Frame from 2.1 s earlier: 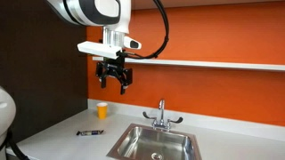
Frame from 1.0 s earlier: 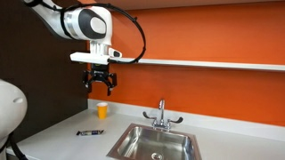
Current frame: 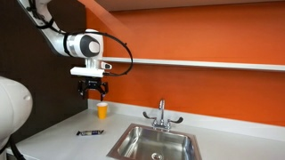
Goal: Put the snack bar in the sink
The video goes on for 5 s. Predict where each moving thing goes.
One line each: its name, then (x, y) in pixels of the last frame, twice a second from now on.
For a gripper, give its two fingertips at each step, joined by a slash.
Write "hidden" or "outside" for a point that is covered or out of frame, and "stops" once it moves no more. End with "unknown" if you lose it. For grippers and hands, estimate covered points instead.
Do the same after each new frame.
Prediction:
gripper: (102, 100)/(86, 100) (100, 105)/(84, 105) (101, 110)/(86, 109) (104, 117)/(89, 117) (98, 122)/(84, 122) (95, 126)/(81, 126) (96, 129)/(82, 128) (97, 129)/(83, 128) stops

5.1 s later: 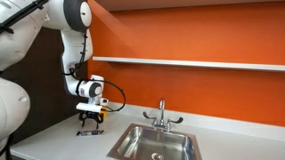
gripper: (97, 128)/(84, 127) (96, 128)/(84, 125) (95, 128)/(85, 123) (92, 131)/(85, 125) (89, 134)/(83, 126) (88, 134)/(85, 127) (91, 134)/(88, 127) (91, 132)/(87, 125) (90, 133)/(87, 126) (91, 134)/(88, 128) (93, 135)/(90, 129)

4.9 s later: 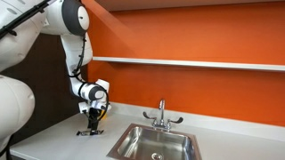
dark wrapped snack bar: (90, 133) (90, 133) (90, 133) (90, 132) (90, 132) (91, 130) (92, 127) (93, 127) (96, 130) (99, 134) (105, 136)
gripper: (92, 135)/(89, 128) (94, 135)/(90, 129) (93, 136)/(90, 131) (92, 134)/(91, 132) (92, 134)/(91, 132) (94, 132)/(93, 130) (95, 128)/(93, 126) (97, 128)/(94, 126) (100, 130)/(96, 128) (103, 134)/(100, 132) (108, 137)/(105, 134)

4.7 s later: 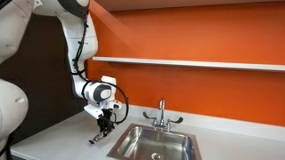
dark wrapped snack bar: (101, 135) (108, 136) (115, 137) (116, 137) (118, 139) (125, 141) (130, 143) (134, 145) (137, 148) (139, 150) (141, 152)
gripper: (105, 136)/(102, 134) (112, 137)/(108, 134) (119, 137)/(116, 135) (120, 137)/(117, 135) (122, 139)/(118, 137) (129, 142)/(126, 139) (136, 144)/(133, 141) (138, 147)/(134, 144) (138, 152)/(134, 149) (140, 155)/(137, 152) (142, 157)/(138, 153)

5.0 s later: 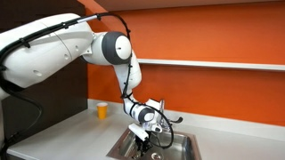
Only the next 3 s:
gripper: (142, 157)/(138, 153) (145, 158)/(137, 151) (146, 155)/(136, 147) (142, 148)/(132, 141) (136, 144)/(125, 138) (123, 143)/(111, 137) (111, 144)/(98, 139)

